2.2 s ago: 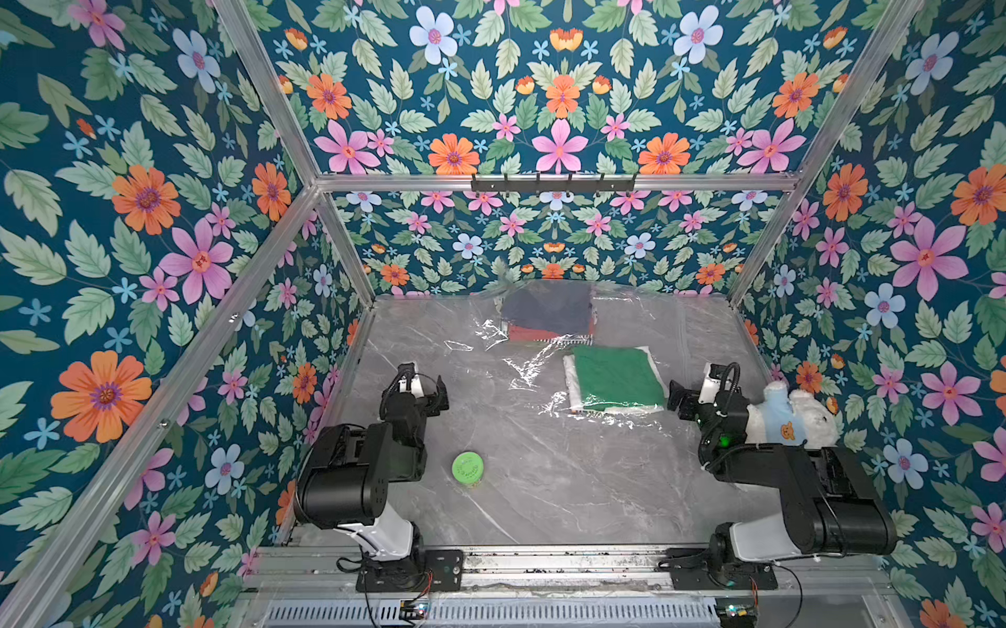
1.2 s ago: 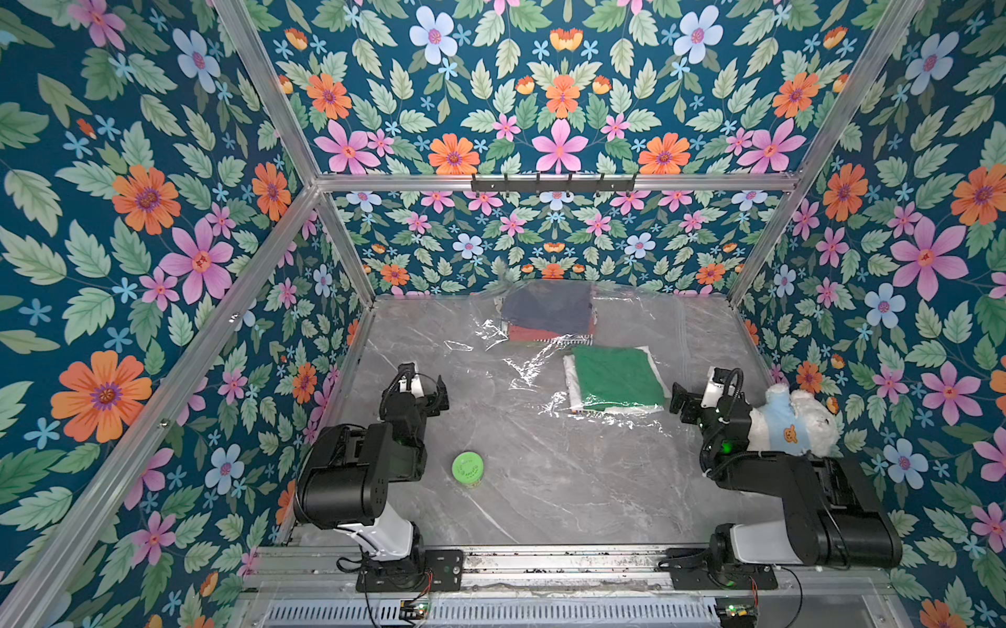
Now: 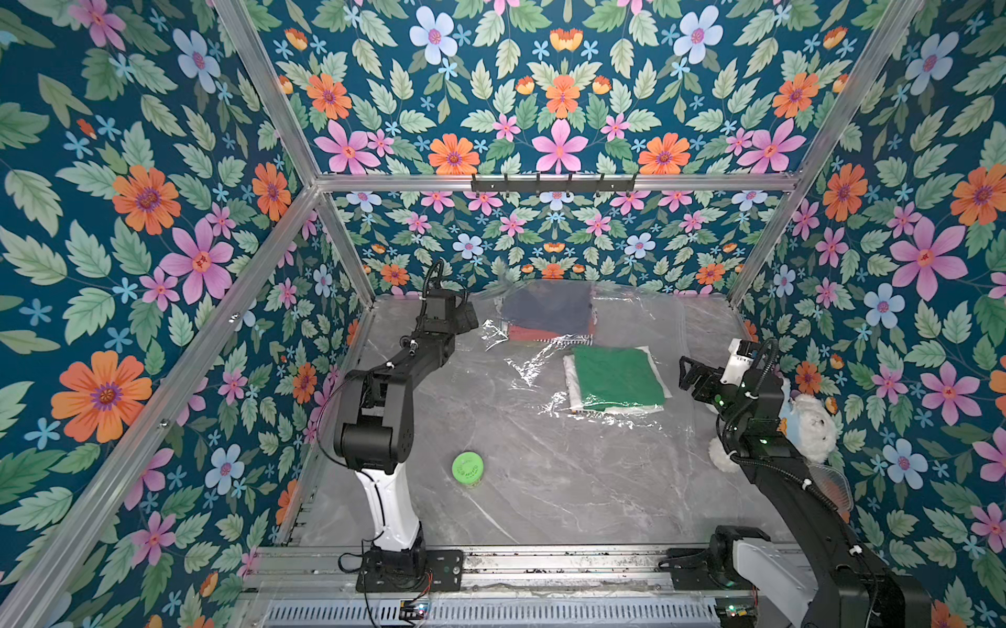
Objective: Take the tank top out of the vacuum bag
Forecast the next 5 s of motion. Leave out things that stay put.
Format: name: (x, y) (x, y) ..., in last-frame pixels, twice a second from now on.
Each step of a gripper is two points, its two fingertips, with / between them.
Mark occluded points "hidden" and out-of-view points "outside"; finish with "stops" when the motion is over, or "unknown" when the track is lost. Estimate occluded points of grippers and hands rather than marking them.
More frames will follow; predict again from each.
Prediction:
green tank top: (616, 377) (616, 377) (603, 378) (571, 381) (553, 383) (553, 383) (552, 386) (553, 396) stops
clear plastic vacuum bag: (575, 350) (575, 350) (556, 350) (523, 354) (508, 357) (509, 358) (511, 359) (521, 361) stops
folded white garment: (613, 382) (613, 382) (600, 382) (569, 386) (552, 388) (552, 388) (552, 390) (551, 399) stops
stack of folded blue and red clothes: (549, 311) (549, 311) (529, 315) (490, 324) (469, 328) (468, 328) (470, 328) (479, 327) stops
robot's left gripper: (435, 318)/(469, 308) (462, 320)/(478, 313) (447, 322)/(448, 322) (385, 334)/(392, 330) (397, 334)/(437, 322) (459, 354)/(497, 349) (477, 398)/(507, 387) (490, 383)/(509, 375) (468, 379)/(503, 369) (512, 368)/(549, 372) (531, 359)/(567, 364)
robot's right gripper: (681, 359)/(715, 369) (678, 359)/(711, 368) (672, 363)/(704, 372) (650, 359)/(681, 365) (629, 355)/(658, 362) (607, 344)/(630, 355) (614, 355)/(614, 355) (615, 375)/(618, 377) (603, 369)/(616, 375) (611, 368)/(616, 370) (599, 363)/(599, 363)

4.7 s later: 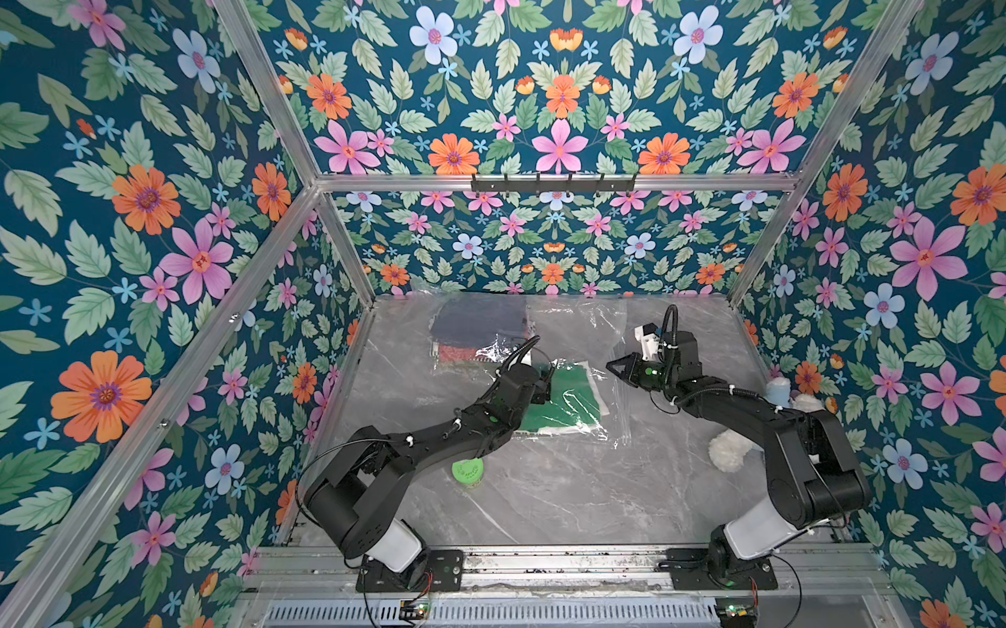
green tank top: (556, 399) (555, 399) (555, 399) (555, 399) (554, 398) (553, 397) (553, 397) (551, 398) (549, 400) (546, 402) (534, 402)
clear plastic vacuum bag: (525, 361) (525, 361) (525, 361) (525, 361) (525, 361) (524, 361) (521, 360) (518, 360) (516, 360) (509, 360) (499, 360)
folded white garment: (553, 402) (553, 402) (553, 402) (553, 402) (552, 402) (552, 402) (552, 402) (549, 402) (547, 403) (543, 403) (532, 405)
robot's left gripper: (518, 366)/(548, 369) (541, 347)/(576, 350) (548, 361)/(581, 370) (572, 363)/(606, 377) (593, 349)/(628, 366) (601, 350)/(601, 350) (573, 350)/(574, 350) (566, 343)/(566, 343) (568, 345)/(569, 345) (536, 373)/(537, 373) (507, 381)/(508, 381)
robot's right gripper: (607, 365)/(607, 366) (598, 365)/(599, 366) (615, 340)/(623, 353) (621, 335)/(622, 337) (612, 337)/(612, 338) (613, 338)/(614, 339) (632, 352)/(645, 363) (617, 371)/(626, 378) (597, 361)/(606, 367) (582, 390)/(595, 397) (562, 396)/(571, 400)

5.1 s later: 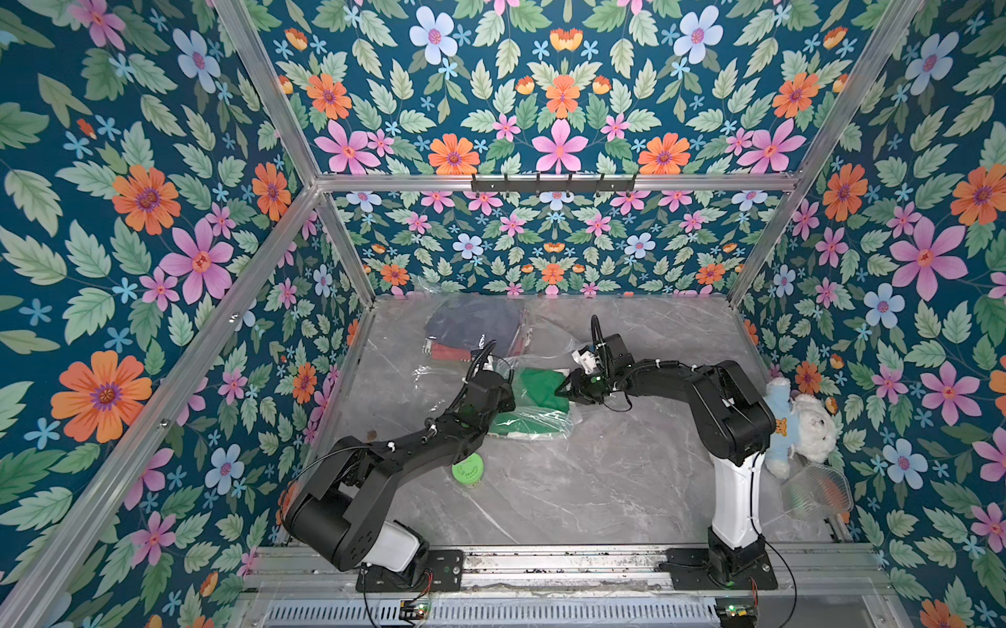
robot's left gripper: (502, 382)/(502, 382) (516, 388)/(517, 388) (525, 391)/(525, 391) (523, 390)/(524, 390) (521, 391)/(521, 391) (520, 392)/(521, 392) (519, 393)/(520, 393) (518, 394)/(519, 394) (518, 394)/(519, 394) (518, 394)/(519, 394) (503, 389)/(504, 389)
robot's right gripper: (556, 392)/(565, 396) (562, 396)/(575, 403) (559, 402)/(567, 409) (557, 400)/(569, 409) (549, 391)/(553, 393) (546, 392)/(554, 398) (544, 396)/(555, 402) (536, 392)/(544, 398) (540, 391)/(556, 400) (543, 393)/(544, 393) (568, 390)/(569, 390)

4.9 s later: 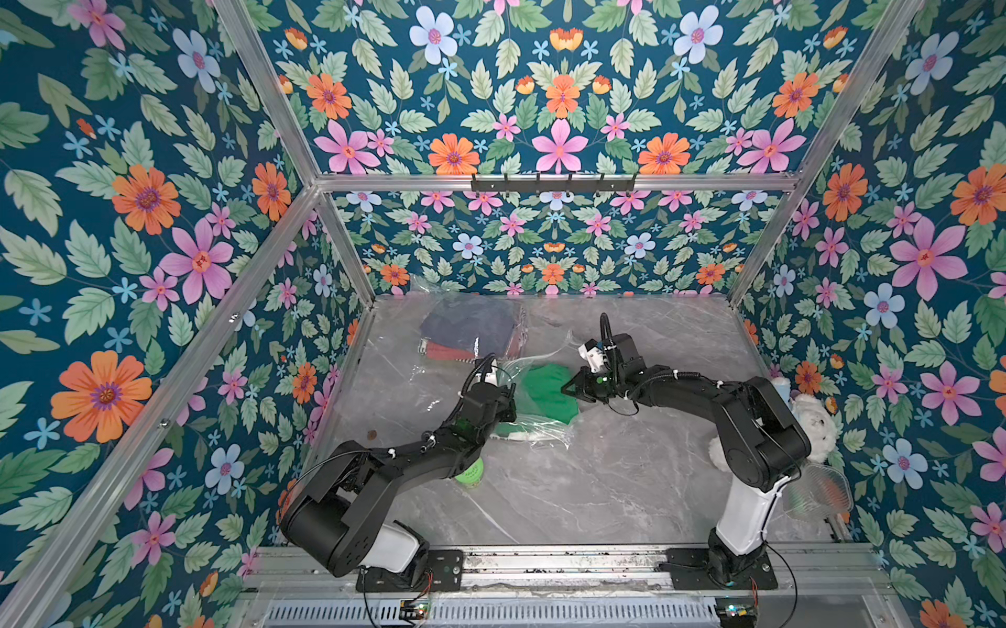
robot's right gripper: (562, 390)/(563, 390) (568, 387)/(569, 387) (576, 395)/(592, 407) (571, 408)/(583, 422) (564, 413)/(574, 429) (563, 398)/(568, 408) (565, 397)/(570, 406) (561, 400)/(568, 410) (558, 403)/(568, 417) (556, 392)/(560, 396) (552, 380)/(562, 392)

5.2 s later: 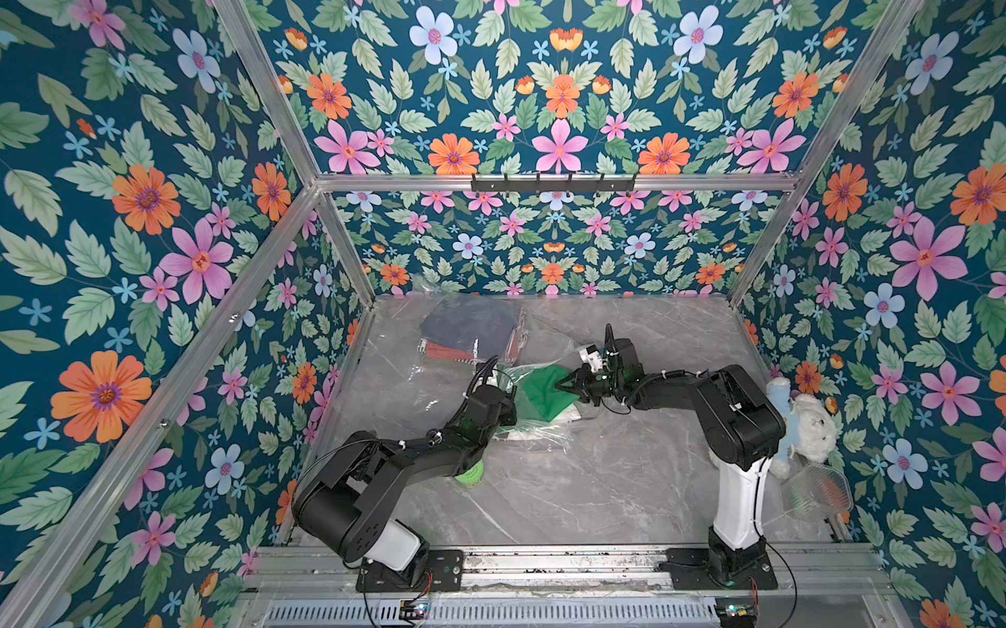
green tank top: (542, 392) (551, 390) (566, 389) (601, 396) (620, 402) (635, 404) (645, 410) (648, 411) (641, 409) (610, 373) (615, 371)
folded white garment: (531, 407) (531, 407) (531, 407) (529, 409) (517, 413) (507, 415) stops
robot's left gripper: (505, 394)/(506, 394) (493, 391)/(493, 391) (487, 393)/(488, 392) (481, 393)/(482, 392) (459, 395)/(459, 394) (443, 395)/(444, 394) (438, 395)/(439, 395) (448, 393)/(449, 393) (452, 392)/(453, 392) stops
robot's right gripper: (555, 385)/(558, 389) (566, 376)/(567, 377) (603, 374)/(605, 375) (652, 387)/(653, 389) (667, 385)/(669, 387) (686, 386)/(688, 388) (673, 375)/(686, 385) (670, 370)/(702, 380) (635, 405)/(661, 418) (602, 371)/(621, 383) (617, 388)/(632, 405)

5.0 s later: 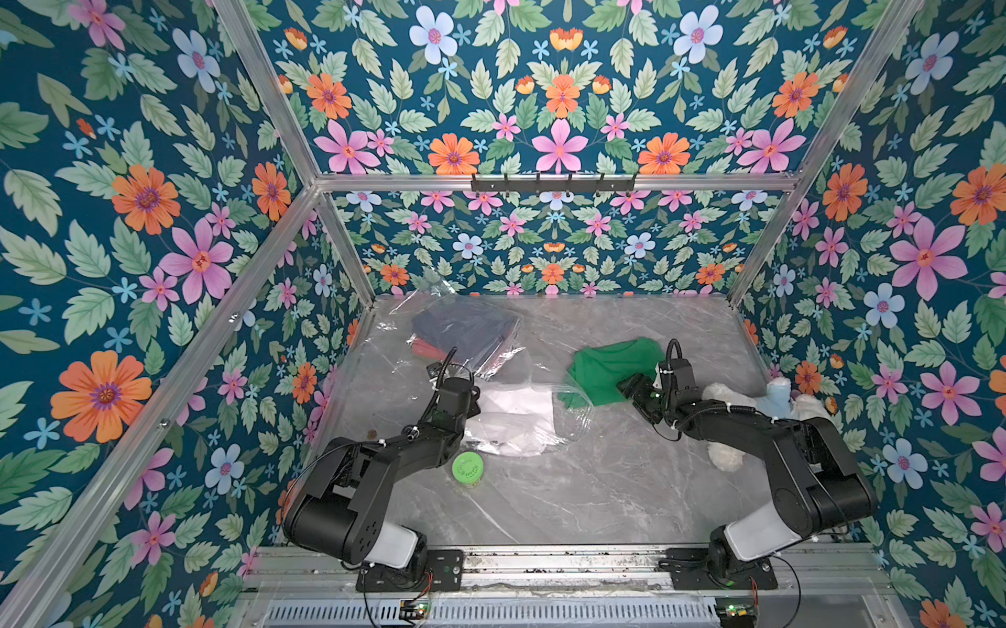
green tank top: (615, 371) (619, 367) (624, 356) (617, 328) (612, 321) stops
robot's left gripper: (459, 394)/(460, 393) (460, 393)/(461, 393) (460, 392)/(460, 392) (461, 394)/(461, 394) (461, 394)/(462, 394) (467, 392)/(468, 392) (483, 388)/(483, 388) (484, 393)/(485, 392) (486, 395)/(486, 395) stops
robot's right gripper: (617, 385)/(632, 402) (609, 382)/(610, 392) (620, 376)/(620, 377) (613, 335)/(613, 336) (606, 330)/(612, 338) (621, 345)/(628, 356) (630, 325)/(635, 334) (625, 340)/(632, 350) (587, 374)/(608, 385) (557, 403)/(571, 411) (546, 406)/(556, 414)

